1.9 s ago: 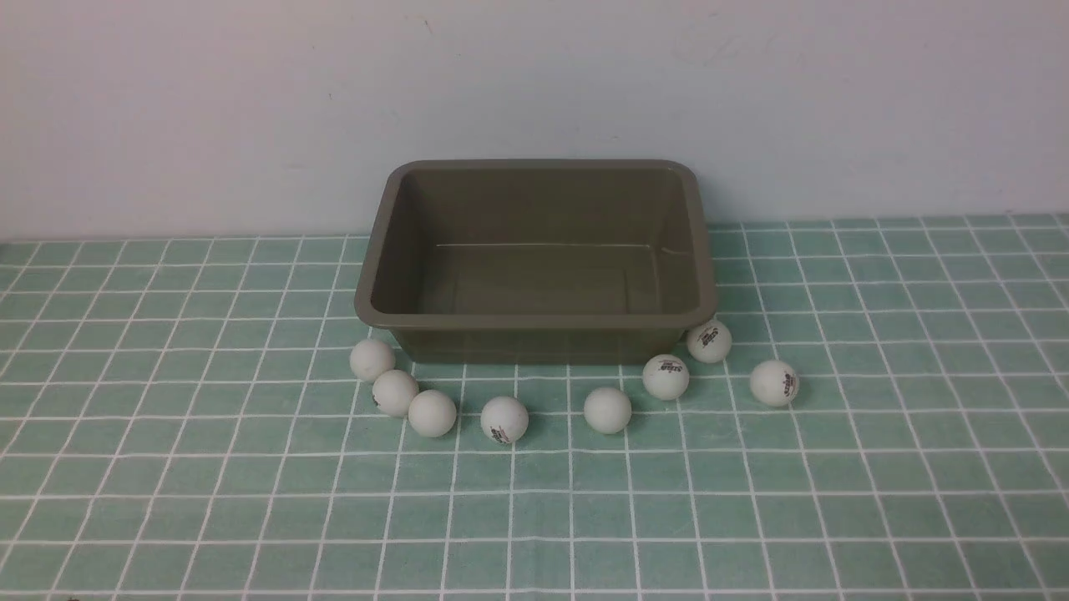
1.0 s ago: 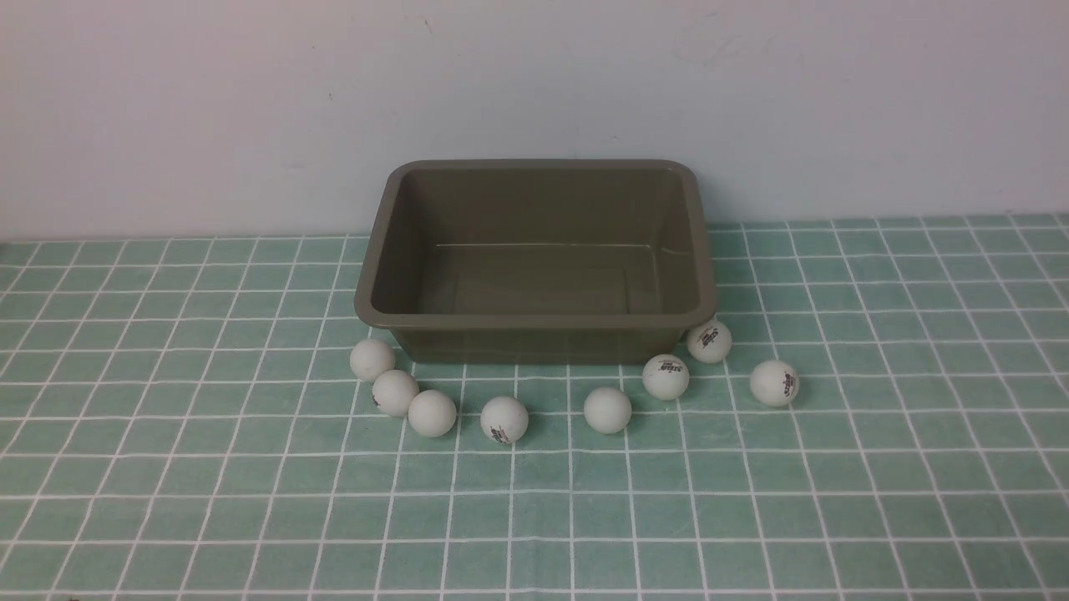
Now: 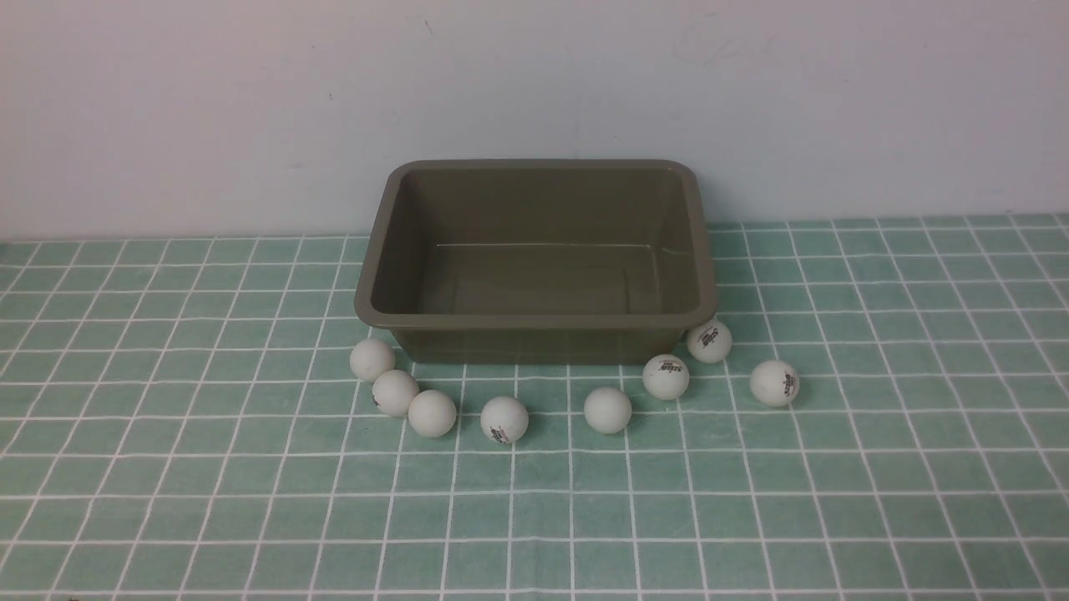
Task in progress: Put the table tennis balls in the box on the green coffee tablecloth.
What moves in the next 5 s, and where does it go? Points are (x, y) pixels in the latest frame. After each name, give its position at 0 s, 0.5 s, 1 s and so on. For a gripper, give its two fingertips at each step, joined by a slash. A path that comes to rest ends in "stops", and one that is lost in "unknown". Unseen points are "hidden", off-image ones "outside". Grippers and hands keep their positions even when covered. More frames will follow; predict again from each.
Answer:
robot's left gripper: outside outside outside outside outside outside outside outside/(66, 552) outside/(24, 506) (52, 527)/(135, 535) (41, 449)/(140, 471)

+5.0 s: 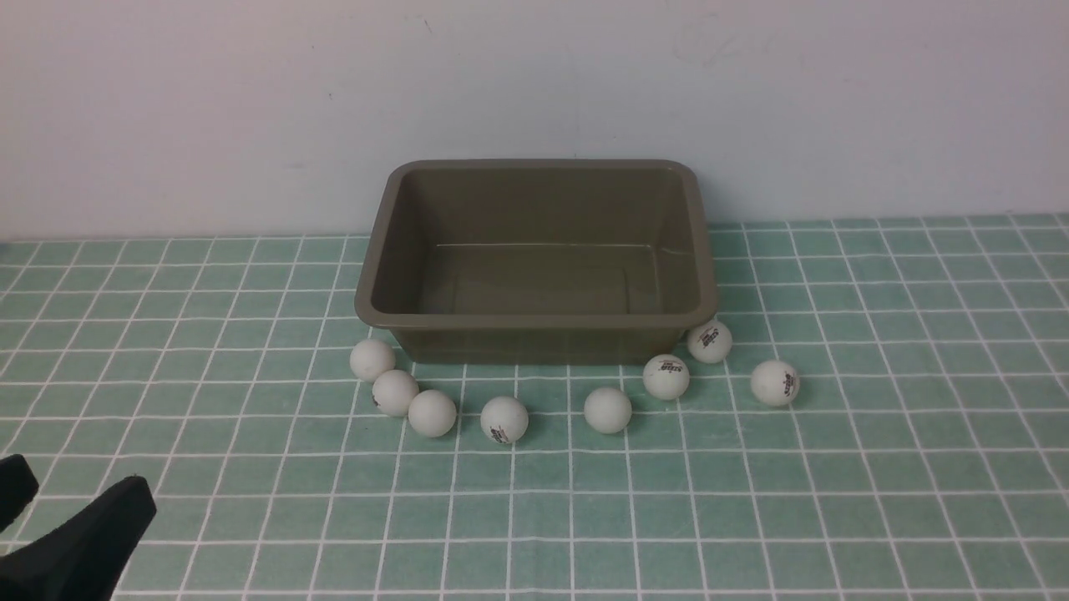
white table tennis ball: (773, 382) (773, 382) (773, 382) (773, 382) (773, 382) (773, 382) (773, 382) (773, 382) (755, 358) (666, 238) (629, 306)
robot's left gripper: (41, 449)/(140, 471) (43, 404)/(140, 429) (133, 406)/(217, 433) (169, 401)/(249, 440) (169, 401)/(249, 440) (176, 409)/(254, 450) (184, 420)/(260, 462) (183, 420)/(260, 463) (183, 421)/(260, 463) (184, 421)/(260, 464) (199, 441)/(273, 488)
robot's right gripper: outside (1065, 470)/outside (966, 392)/(1008, 358) (881, 341)/(914, 323) (792, 345)/(830, 324) (758, 350)/(795, 334) (756, 369)/(792, 352) (755, 383)/(791, 367) (757, 369)/(786, 356) (638, 218)/(662, 201) (651, 212)/(688, 179)

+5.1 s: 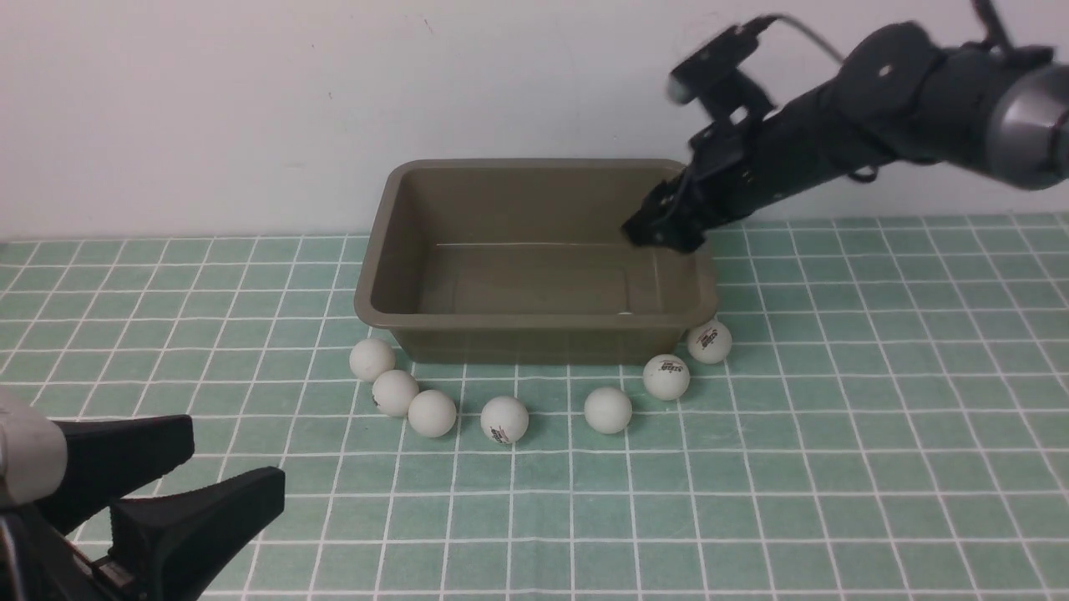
white table tennis ball: (625, 329) hidden hidden (573, 326) stops
white table tennis ball: (708, 341) (708, 341) (708, 341) (708, 341) (708, 341) hidden (782, 242) (677, 207) (645, 289) (640, 279) (641, 267)
robot's left gripper: (199, 441)/(273, 488) (199, 441)/(272, 488) (199, 441)/(272, 489) (209, 457)/(281, 507) (219, 473)/(289, 526) stops
robot's right gripper: (702, 175)/(740, 143) (791, 224)/(814, 191) (760, 319)/(782, 282) (718, 331)/(746, 293) (707, 357)/(735, 323) (701, 339)/(725, 316) (771, 246)/(796, 228) (642, 220)/(661, 203) (762, 161)/(799, 133) (838, 223)/(861, 190) (807, 266)/(819, 223)

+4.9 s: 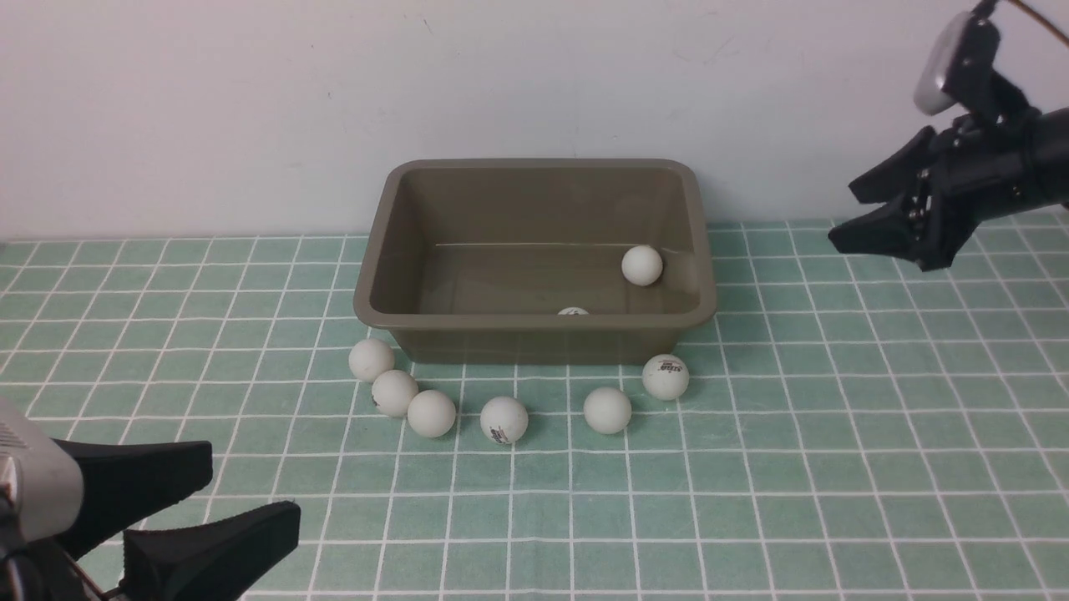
white table tennis ball: (641, 265) (638, 273) (634, 281) (631, 282) (628, 281) (625, 281) (625, 280) (625, 280) (626, 252) (630, 243) (631, 242)
white table tennis ball: hidden hidden hidden hidden hidden hidden (758, 185) (681, 216) (639, 305) (638, 324) hidden
robot's right gripper: (813, 260)/(826, 216) (773, 279)/(787, 240) (742, 287)/(757, 251) (698, 287)/(711, 253) (691, 297)/(707, 266) (673, 293)/(688, 266) (737, 241)/(759, 217) (649, 203)/(666, 178) (653, 218)/(686, 194) (852, 22)/outside (857, 269)/(899, 240)

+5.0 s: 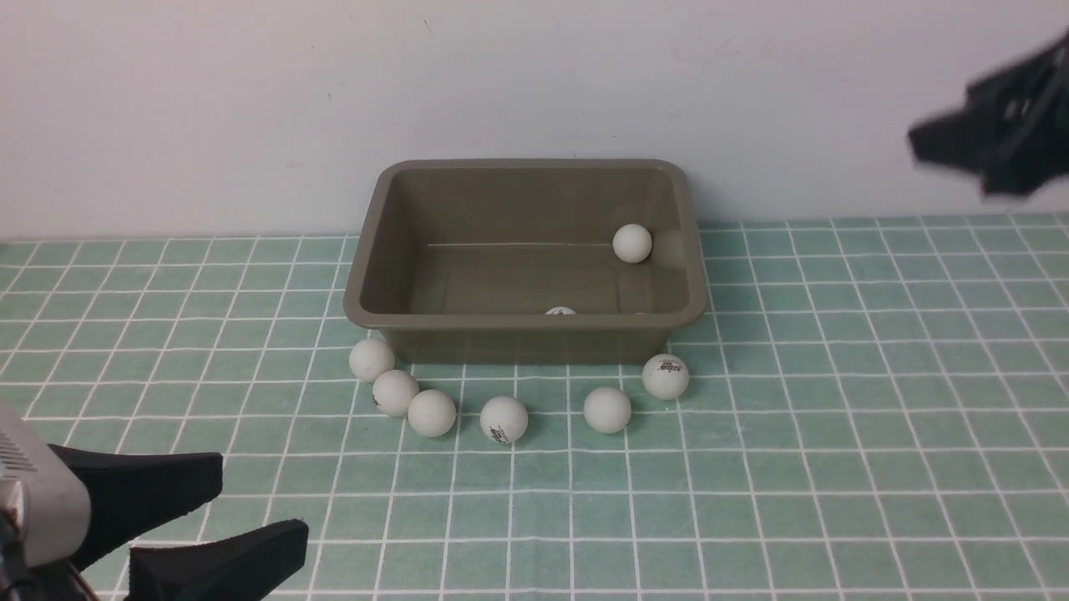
white table tennis ball: (561, 327) (561, 327) (561, 327) (561, 327) (562, 327) (567, 328) (563, 328) (545, 327) (528, 326) (510, 326) (492, 327)
white table tennis ball: (665, 376) (665, 376) (665, 376) (665, 376) (668, 352) (678, 250) (660, 196) (602, 213) (544, 230) (505, 241) (494, 242)
robot's left gripper: (226, 481)/(294, 540) (227, 482)/(294, 541) (227, 483)/(294, 541) (227, 483)/(294, 541) (230, 489)/(297, 548) (251, 529)/(312, 597) (245, 516)/(307, 582) (244, 516)/(307, 583) (224, 479)/(292, 539) (216, 467)/(286, 524) (217, 468)/(286, 523)
robot's right gripper: (857, 269)/(899, 240) (709, 394)/(750, 372) (656, 376)/(697, 359) (643, 375)/(683, 362) (669, 353)/(702, 342) (778, 231)/(815, 223) (653, 217)/(683, 205) (656, 211)/(701, 187) (772, 114)/(824, 75) (634, 388)/(690, 362) (595, 408)/(650, 394)

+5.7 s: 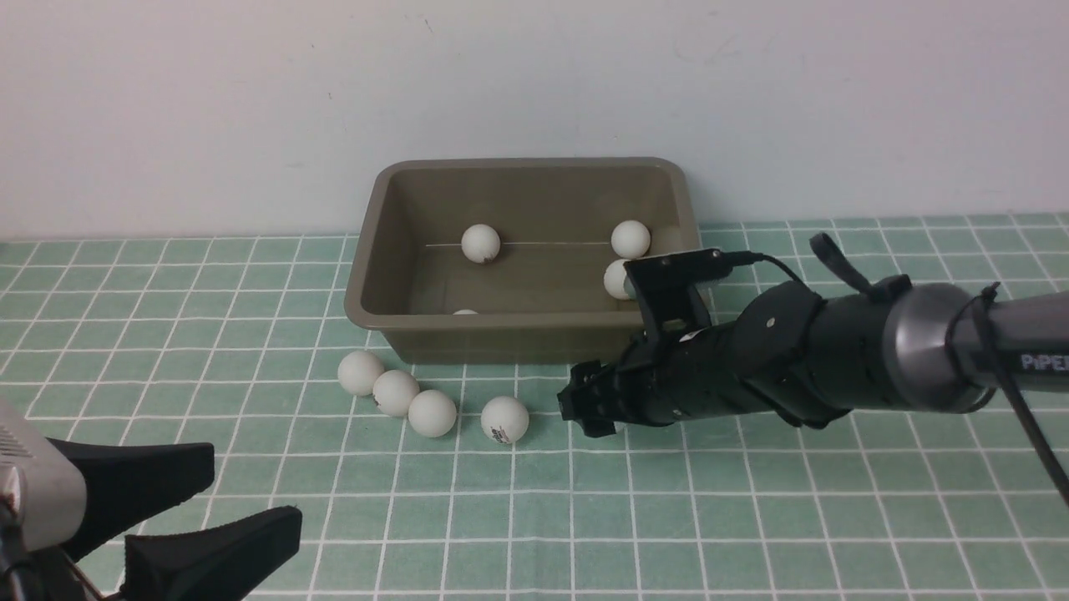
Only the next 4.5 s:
white table tennis ball: (466, 329) (489, 327) (498, 326) (496, 326) (488, 326) (480, 327) stops
white table tennis ball: (479, 244) (504, 247) (515, 249) stops
white table tennis ball: hidden hidden hidden (611, 268) (582, 258) (536, 301) (488, 285) (471, 285) (470, 292) (473, 297)
robot's left gripper: (219, 471)/(288, 527) (221, 474)/(289, 530) (226, 483)/(294, 542) (227, 483)/(294, 542) (224, 477)/(291, 539) (100, 377)/(190, 411) (174, 338)/(243, 360) (232, 337)/(285, 359) (293, 341)/(336, 363) (308, 343)/(350, 359)
robot's right gripper: (571, 412)/(619, 401) (569, 429)/(604, 415) (612, 404)/(646, 379) (607, 262)/(642, 239) (581, 260)/(621, 227) (607, 130)/(665, 79) outside (704, 32)/outside (705, 71)/(781, 23) (705, 73)/(781, 25)

